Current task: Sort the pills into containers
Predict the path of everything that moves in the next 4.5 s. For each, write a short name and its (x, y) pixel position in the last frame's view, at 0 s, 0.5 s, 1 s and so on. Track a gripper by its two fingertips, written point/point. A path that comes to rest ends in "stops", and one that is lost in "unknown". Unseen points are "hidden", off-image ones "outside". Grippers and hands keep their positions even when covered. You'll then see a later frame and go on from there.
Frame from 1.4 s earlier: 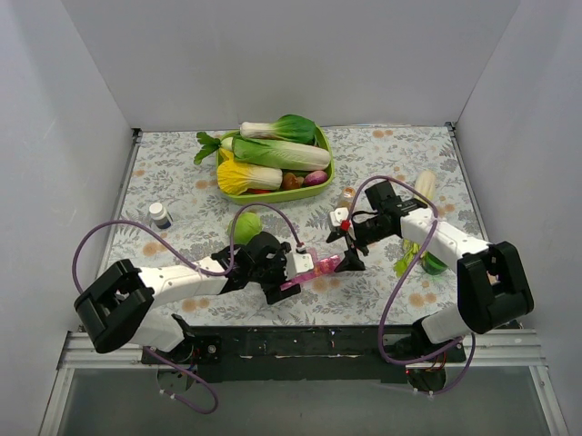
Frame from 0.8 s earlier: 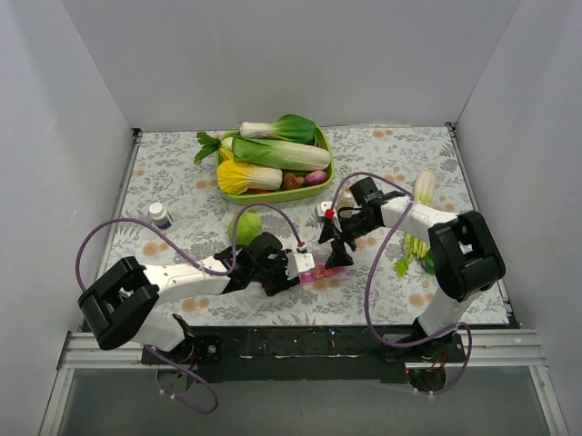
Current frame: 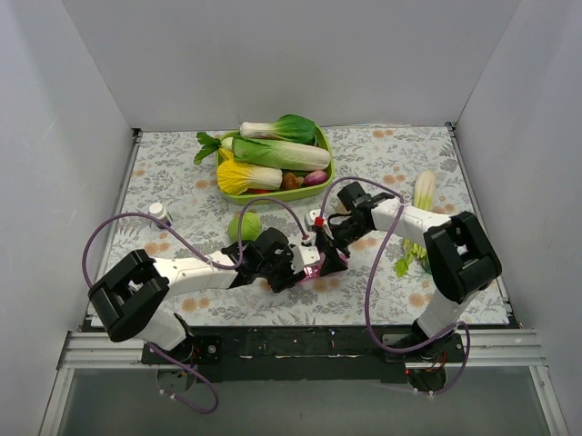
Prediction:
robot's left gripper: (290, 273)/(294, 285) (291, 272)/(295, 284) (291, 272)/(295, 284) (291, 272)/(295, 284) (291, 272)/(295, 284) (291, 272)/(296, 284) (291, 272)/(296, 283) (289, 270)/(295, 284) (286, 244)/(305, 272) (242, 197)/(274, 213)
robot's right gripper: (318, 275)/(312, 256) (322, 278)/(318, 263) (323, 278)/(322, 271) (322, 265)/(322, 265) (322, 268)/(322, 268) (320, 257)/(320, 257) (323, 270)/(323, 270) (331, 254)/(331, 254) (358, 232)/(366, 213) (402, 164)/(437, 153)

